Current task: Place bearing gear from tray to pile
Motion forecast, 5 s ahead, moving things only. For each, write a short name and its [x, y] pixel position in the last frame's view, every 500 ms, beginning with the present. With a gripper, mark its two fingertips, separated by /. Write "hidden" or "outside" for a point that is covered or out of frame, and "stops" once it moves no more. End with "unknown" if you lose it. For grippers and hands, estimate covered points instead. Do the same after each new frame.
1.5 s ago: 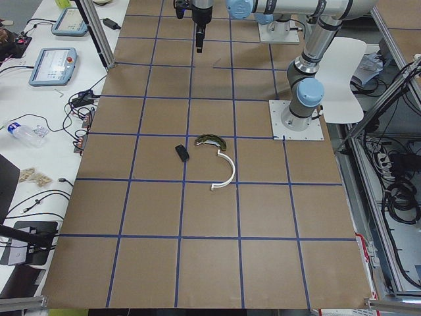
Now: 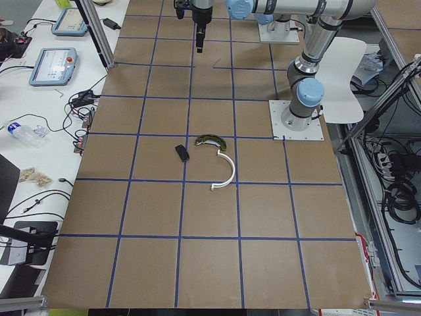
robot's left gripper: [200, 53]/[202, 40] [200, 53]/[202, 39] [201, 52]/[203, 38] [202, 53]/[204, 40] [204, 54]/[205, 41] [204, 55]/[205, 41] [204, 54]/[205, 41] [202, 50]/[201, 36] [196, 48]/[196, 33] [193, 59]/[193, 47] [196, 68]/[198, 57]
robot's right gripper: outside outside outside [206, 22]/[207, 20] [202, 50]/[204, 49] [201, 63]/[202, 61] [199, 67]/[203, 62] [196, 56]/[201, 48] [197, 27]/[198, 18] [200, 5]/outside outside

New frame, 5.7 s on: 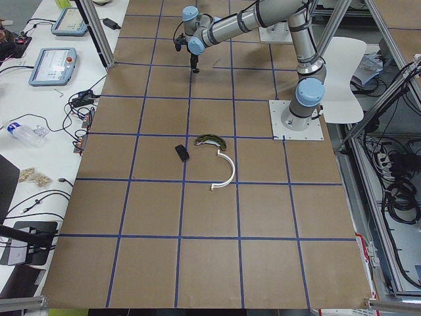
small black bearing gear: [197, 70] [197, 70] [197, 70] [197, 69] [195, 69] [191, 74] [187, 95] [188, 117] [189, 140] [188, 153] [185, 161]
robot's left gripper: [195, 73]/[197, 63] [197, 75]/[198, 66] [198, 74]/[198, 67] [199, 72]/[199, 68] [197, 70]/[197, 67] [190, 73]/[190, 71] [186, 94]/[186, 91] [189, 122]/[189, 118] [192, 146]/[192, 142] [190, 153]/[192, 143] [187, 145]/[190, 129]
robot's right gripper: outside outside outside outside outside outside outside outside outside [205, 13]/[205, 11] [206, 35]/[207, 32]

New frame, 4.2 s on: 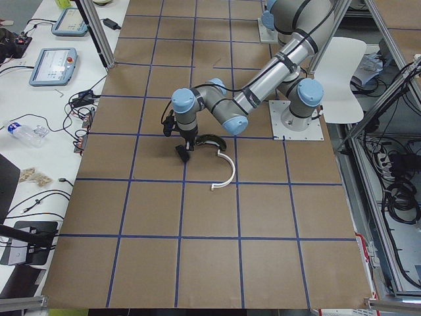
small black bearing gear: [190, 149] [187, 156] [184, 163] stops
small black bearing gear: hidden hidden [204, 49] hidden hidden hidden [200, 69] stops
robot's left gripper: [192, 150]/[192, 146] [189, 154]/[192, 138] [187, 139]/[190, 123] [187, 126]/[189, 111] [187, 114]/[188, 100] [191, 96]/[190, 83] [195, 83]/[193, 72] [199, 75]/[197, 64] [202, 74]/[200, 65] [202, 74]/[201, 68] [202, 72]/[202, 70]
robot's right gripper: [205, 1]/outside [206, 22]/[207, 19] [206, 45]/[207, 43] [204, 63]/[205, 61] [199, 64]/[203, 58] [190, 37]/[193, 28] [192, 5]/outside outside outside outside outside

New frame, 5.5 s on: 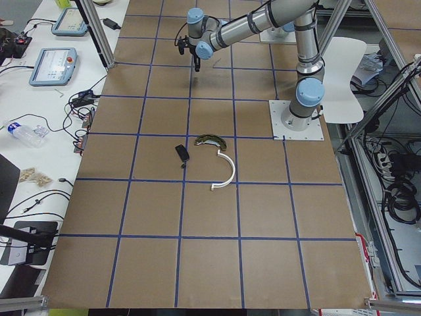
small black bearing gear: [197, 70] [194, 88] [191, 107] [199, 135] [202, 154] [201, 158] stops
robot's left gripper: [198, 72]/[198, 69] [191, 84]/[191, 81] [192, 108]/[192, 104] [202, 141]/[203, 136] [205, 155]/[205, 151] [202, 160]/[204, 148] [193, 138]/[195, 123] [189, 87]/[189, 73] [198, 42]/[198, 29] [188, 44]/[188, 30] [191, 47]/[191, 33]

